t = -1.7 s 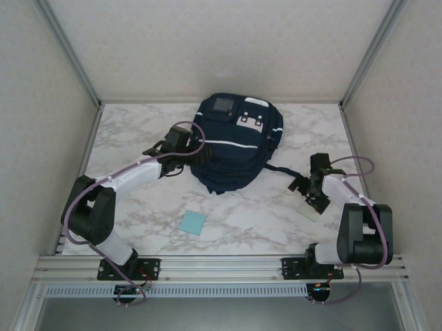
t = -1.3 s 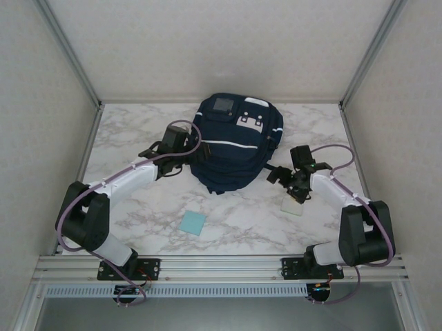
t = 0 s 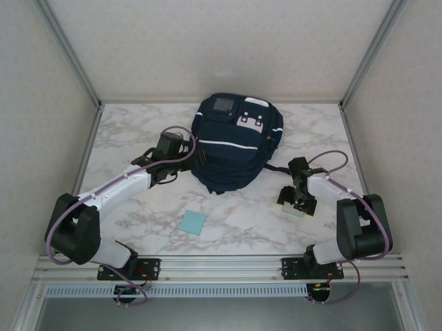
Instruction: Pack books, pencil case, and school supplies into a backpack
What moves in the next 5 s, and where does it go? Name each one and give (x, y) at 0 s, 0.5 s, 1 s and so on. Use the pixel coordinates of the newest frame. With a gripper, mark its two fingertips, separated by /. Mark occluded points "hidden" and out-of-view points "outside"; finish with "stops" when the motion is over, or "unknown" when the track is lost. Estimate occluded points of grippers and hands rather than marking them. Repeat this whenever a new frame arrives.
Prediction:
pale green sticky note pad: (294, 208) (294, 206) hidden hidden hidden (289, 180) (266, 159) (254, 150) (249, 149) stops
left gripper: (204, 152)/(205, 162) (207, 152)/(207, 162) (227, 155)/(222, 164) (239, 162)/(232, 169) (235, 156)/(230, 161) (234, 148)/(231, 152) (239, 137)/(236, 141) (241, 132)/(238, 137) stops
right gripper: (279, 203)/(310, 216) (282, 201)/(306, 211) (282, 184)/(301, 195) (284, 184)/(301, 194) (283, 183)/(298, 193) (275, 173)/(289, 184) (257, 151)/(270, 164) (249, 144)/(261, 156) (249, 146)/(261, 157) (245, 144)/(253, 156) (242, 141)/(244, 155)

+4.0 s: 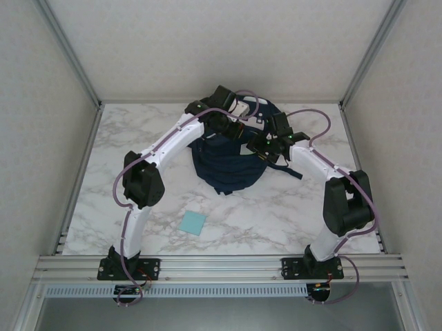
teal sticky note pad: (192, 223) (192, 223) (192, 223) (192, 223) (192, 223) (192, 223) (192, 225) (201, 215) (216, 196) (246, 172) hidden
right gripper: (249, 146)/(261, 157) (245, 144)/(253, 156) (242, 141)/(244, 155) (233, 148)/(233, 163) (197, 206)/(203, 215) (177, 227)/(188, 234) (179, 236)/(192, 241) (190, 227)/(202, 233) (208, 206)/(217, 215) (237, 174)/(240, 187) (234, 152)/(235, 165)

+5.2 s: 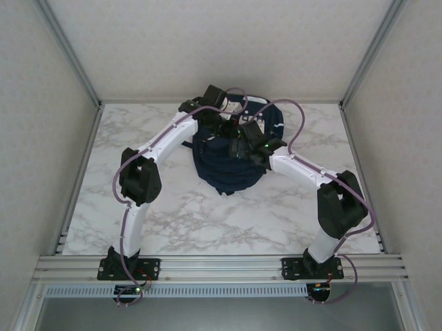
left gripper: (238, 132)/(234, 137) (239, 133)/(236, 137) (241, 134)/(237, 138) (237, 130)/(234, 136) (232, 125)/(230, 132) (226, 120)/(226, 129) (217, 125)/(218, 134) (208, 133)/(208, 141) (204, 149)/(206, 154) (201, 148)/(201, 157) (197, 145)/(195, 155)
right gripper: (233, 143)/(233, 156) (238, 147)/(238, 159) (243, 150)/(243, 161) (247, 157)/(247, 168) (252, 165)/(250, 176) (257, 174)/(253, 184) (259, 171)/(254, 181) (260, 166)/(256, 175) (262, 150)/(260, 158) (253, 140)/(252, 151) (235, 146)/(236, 160)

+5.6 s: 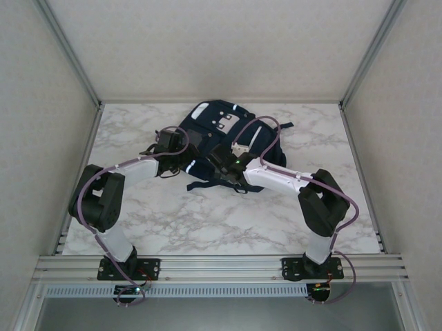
navy blue backpack: (232, 146) (232, 146) (232, 146) (230, 146) (227, 145) (225, 145) stops
left gripper: (197, 150)/(195, 157) (195, 149)/(194, 156) (194, 149)/(193, 156) (198, 153)/(198, 159) (201, 156)/(203, 162) (205, 160)/(208, 165) (208, 161)/(210, 167) (212, 165)/(213, 172) (211, 169)/(210, 174) (201, 165)/(202, 171) (195, 157)/(195, 163)
right gripper: (210, 157)/(216, 174) (215, 163)/(219, 180) (221, 170)/(222, 186) (220, 173)/(222, 188) (219, 177)/(221, 189) (218, 180)/(220, 191) (218, 182)/(221, 193) (220, 183)/(222, 193) (229, 188)/(232, 196) (246, 181)/(249, 187) (249, 176)/(252, 181)

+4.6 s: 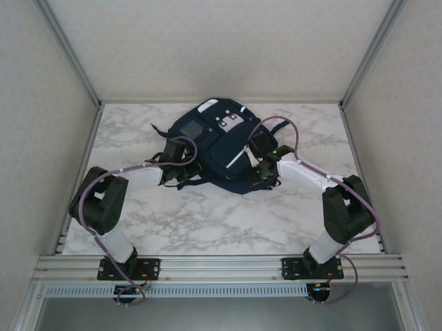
navy blue backpack: (224, 144) (222, 143) (222, 143) (220, 145) (219, 148) (213, 150) (207, 151) (201, 147) (195, 142) stops
left gripper: (200, 165)/(200, 170) (193, 155)/(193, 161) (220, 166)/(218, 174) (214, 168)/(212, 175) (207, 170)/(206, 176) (192, 165)/(191, 171) (177, 160)/(177, 166) (176, 157)/(175, 164) (173, 152)/(172, 161) (204, 159)/(191, 181) (206, 159)/(200, 179)
right gripper: (249, 179)/(253, 185) (249, 175)/(252, 181) (247, 174)/(251, 179) (249, 177)/(252, 182) (250, 179)/(254, 184) (247, 178)/(251, 183) (244, 173)/(248, 177) (240, 157)/(244, 161) (235, 151)/(240, 155) (235, 155)/(239, 159) (233, 160)/(237, 164)

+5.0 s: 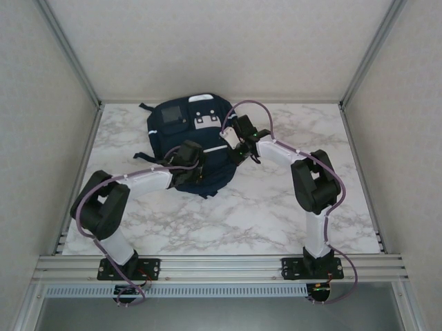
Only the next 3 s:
left gripper: (206, 159)/(200, 179) (204, 161)/(195, 182) (202, 163)/(191, 184) (189, 166)/(182, 183) (158, 170)/(169, 176) (127, 173)/(155, 169) (109, 176)/(146, 165)
right gripper: (233, 160)/(237, 164) (231, 159)/(236, 164) (230, 158)/(235, 165) (237, 159)/(247, 165) (257, 160)/(278, 166) (277, 162)/(309, 168) (289, 163)/(327, 168)

